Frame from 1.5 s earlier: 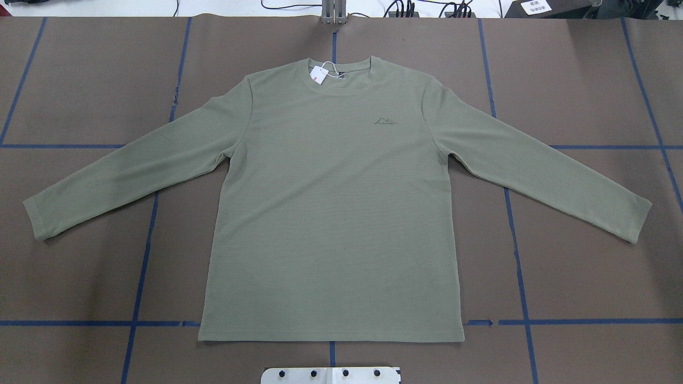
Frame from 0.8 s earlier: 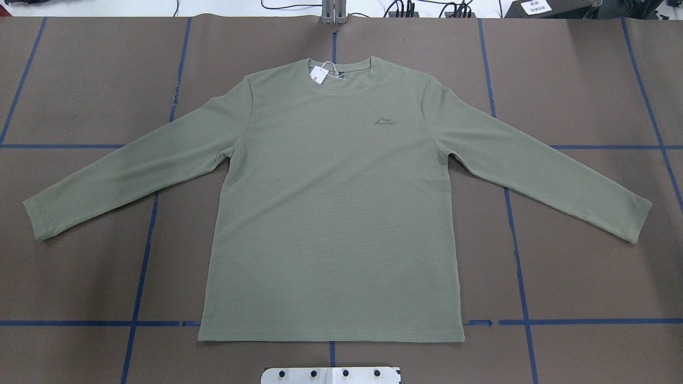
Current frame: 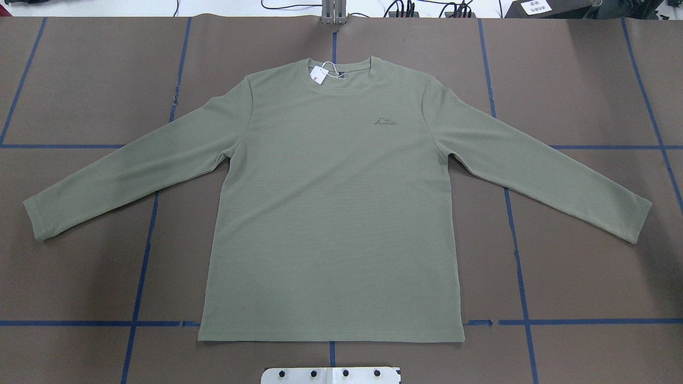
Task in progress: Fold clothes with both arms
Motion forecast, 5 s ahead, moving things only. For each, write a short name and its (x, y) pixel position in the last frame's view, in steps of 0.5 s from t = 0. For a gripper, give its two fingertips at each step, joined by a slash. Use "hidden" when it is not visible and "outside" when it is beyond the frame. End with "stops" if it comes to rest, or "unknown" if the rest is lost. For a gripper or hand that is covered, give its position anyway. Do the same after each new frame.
robot's right gripper: outside (659, 167)/outside (645, 192)/(678, 182) (629, 209)/(663, 201) (623, 214)/(657, 207) (624, 217)/(658, 210) (623, 218)/(654, 212) (624, 220)/(652, 214) (625, 221)/(652, 216) (630, 221)/(645, 218) (632, 218)/(633, 218)

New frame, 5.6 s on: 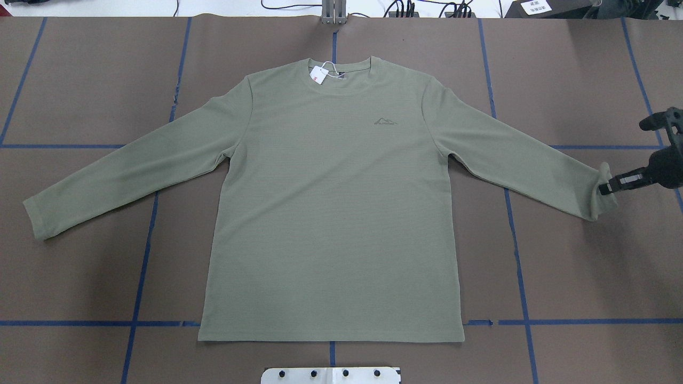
olive green long-sleeve shirt: (332, 198) (323, 197) (313, 197) (306, 198) stops
robot's left gripper: outside outside outside outside outside outside outside outside outside outside outside/(31, 186)
robot's right gripper: (601, 191)/(602, 191) (527, 126)/(529, 126) (414, 91)/(416, 91) (301, 114)/(303, 114) (251, 149)/(253, 148) (241, 156)/(243, 156) (219, 157)/(227, 156) (187, 157)/(229, 157) (221, 154)/(265, 159) (315, 147)/(360, 147) (443, 146)/(489, 140)

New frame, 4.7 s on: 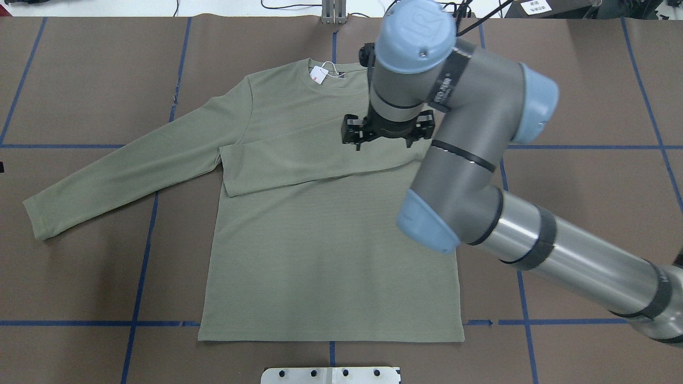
robot's left gripper: outside/(1, 167) (2, 208)/(42, 193) (4, 220)/(45, 205) (6, 222)/(47, 208) (15, 224)/(55, 210) (15, 224)/(56, 211) (13, 224)/(53, 211) (11, 225)/(51, 212) (14, 225)/(51, 213) (25, 223)/(47, 215) (34, 220)/(47, 216)
robot's right gripper: (359, 146)/(405, 144) (467, 149)/(513, 141) (487, 153)/(532, 144) stops

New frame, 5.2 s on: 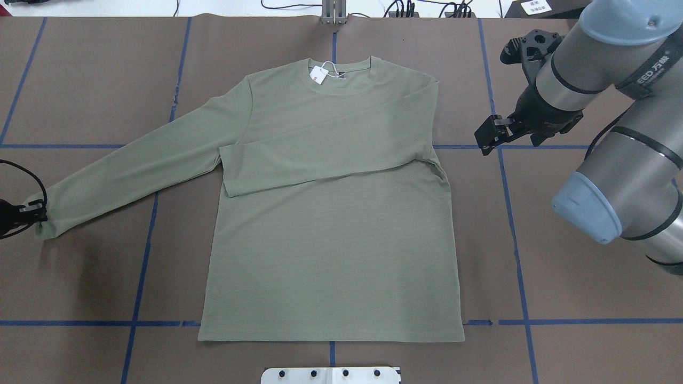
olive green long-sleeve shirt: (304, 202) (308, 201) (320, 201) (327, 203) (334, 205) stops
robot's left gripper: (42, 217)/(44, 216) (61, 209)/(63, 208) (147, 167)/(149, 167) (220, 116)/(221, 116) (312, 91)/(314, 90) (396, 131)/(397, 131) (416, 152)/(418, 151) (426, 160)/(427, 159) (428, 162)/(446, 153) (366, 166)/(405, 149) (275, 183)/(316, 175)
robot's right gripper: (484, 151)/(530, 143) (490, 152)/(536, 144) (519, 163)/(567, 155) (547, 176)/(596, 169) (550, 178)/(599, 171) (551, 178)/(600, 172) (551, 178)/(600, 172) (557, 180)/(606, 175) (559, 176)/(608, 172) (552, 173)/(601, 169) (497, 210)/(544, 210)

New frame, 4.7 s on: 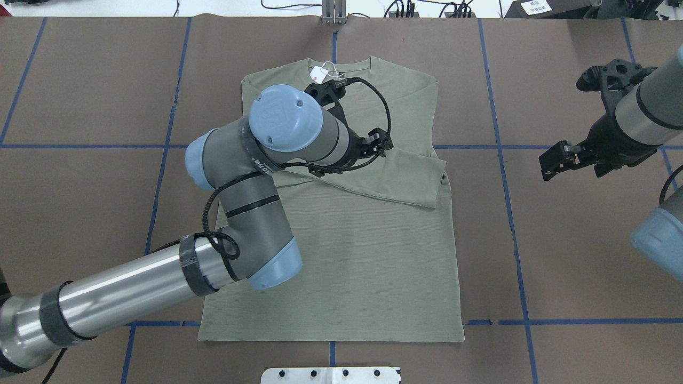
robot's left gripper: (341, 168)/(380, 153) (249, 190)/(290, 184) (221, 197)/(263, 193) (223, 198)/(265, 194) (223, 200)/(265, 196) (224, 200)/(266, 196) (225, 200)/(267, 196) (226, 201)/(269, 197) (227, 204)/(269, 201) (216, 248)/(257, 241) (185, 327)/(228, 316)
robot's right gripper: (543, 178)/(591, 174) (476, 232)/(522, 233) (452, 291)/(496, 294) (438, 319)/(480, 319) (430, 323)/(472, 323) (432, 321)/(474, 322) (437, 322)/(476, 323) (447, 323)/(465, 324) (452, 324)/(453, 324) (449, 320)/(450, 321) (447, 316)/(448, 316)

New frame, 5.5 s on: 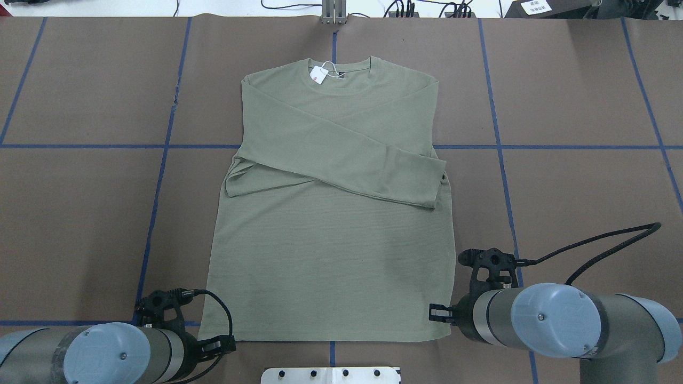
olive green long-sleeve shirt: (335, 206) (335, 206) (335, 206) (335, 206) (335, 206) (335, 206) (336, 206) (341, 222) (348, 256) (349, 268) (348, 238)
robot's left gripper: (185, 359)/(228, 347) (183, 339)/(224, 327) (188, 333)/(228, 322) (196, 332)/(231, 323) (204, 331)/(224, 326) (208, 330)/(219, 327) (214, 328)/(216, 327) (211, 341)/(213, 341) outside outside (199, 319)/(201, 318)
robot's right gripper: (444, 315)/(445, 315) (444, 314)/(445, 315) (444, 315)/(445, 315) (444, 314)/(445, 314) (444, 313)/(445, 313) (444, 313)/(445, 313) (447, 312)/(448, 312) (464, 333)/(465, 333) outside (497, 383)/(498, 383) (477, 299)/(478, 299)

